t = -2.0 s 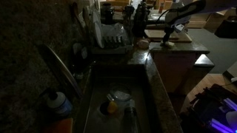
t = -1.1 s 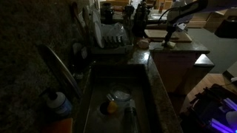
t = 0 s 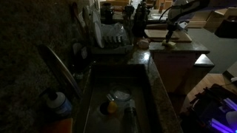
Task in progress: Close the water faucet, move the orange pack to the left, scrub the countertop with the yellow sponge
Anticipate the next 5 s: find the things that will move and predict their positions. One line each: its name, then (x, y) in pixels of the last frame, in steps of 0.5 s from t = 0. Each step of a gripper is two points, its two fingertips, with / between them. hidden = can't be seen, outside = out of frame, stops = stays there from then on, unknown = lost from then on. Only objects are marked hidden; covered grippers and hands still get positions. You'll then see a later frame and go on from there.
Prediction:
yellow sponge: (169, 44) (172, 46) stops
gripper: (167, 42)/(167, 42) (173, 43)/(172, 43) (176, 42)/(174, 44) (174, 42)/(170, 43) (173, 39)/(168, 40) (174, 42)/(170, 44) (177, 43)/(173, 46) (173, 45)/(170, 48) (172, 45)/(169, 48) (172, 45)/(170, 47) (171, 45)/(170, 46)

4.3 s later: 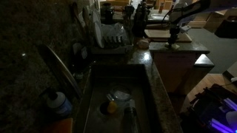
yellow sponge: (173, 46) (173, 46) (173, 46) (174, 45) (182, 45) (186, 45) (190, 45) (188, 45) (179, 45) (171, 45) (165, 46)
gripper: (172, 45)/(170, 47) (172, 45)/(170, 46) (171, 45)/(170, 46) (173, 45)/(172, 46) (183, 44)/(182, 45) (186, 45)/(184, 45) (192, 46)/(190, 45) (190, 44)/(188, 43) (179, 46)/(177, 46) (169, 46)/(167, 46) (163, 45)/(162, 46)

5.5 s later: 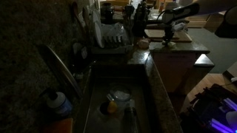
yellow sponge: (169, 44) (179, 44) (190, 45) (200, 47) (196, 47) (179, 46) (165, 46) (162, 46) (170, 44) (178, 44) (194, 46)
gripper: (168, 43)/(167, 44) (179, 44)/(177, 44) (190, 45)/(188, 46) (202, 47)/(199, 47) (197, 46)/(195, 46) (176, 45)/(174, 45) (164, 46)/(162, 47) (160, 46)/(159, 47) (169, 44)/(168, 45) (179, 44)/(178, 45) (194, 46)/(192, 47)

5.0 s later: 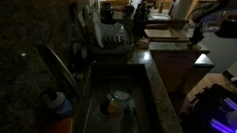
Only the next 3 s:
yellow sponge: (194, 46) (203, 48) (199, 46) (181, 44) (186, 46) (195, 47) (193, 46)
gripper: (194, 46)/(192, 47) (204, 47)/(201, 48) (203, 47)/(200, 47) (178, 44)/(177, 43) (186, 46)/(184, 46) (196, 48)/(194, 48) (194, 46)/(191, 46)

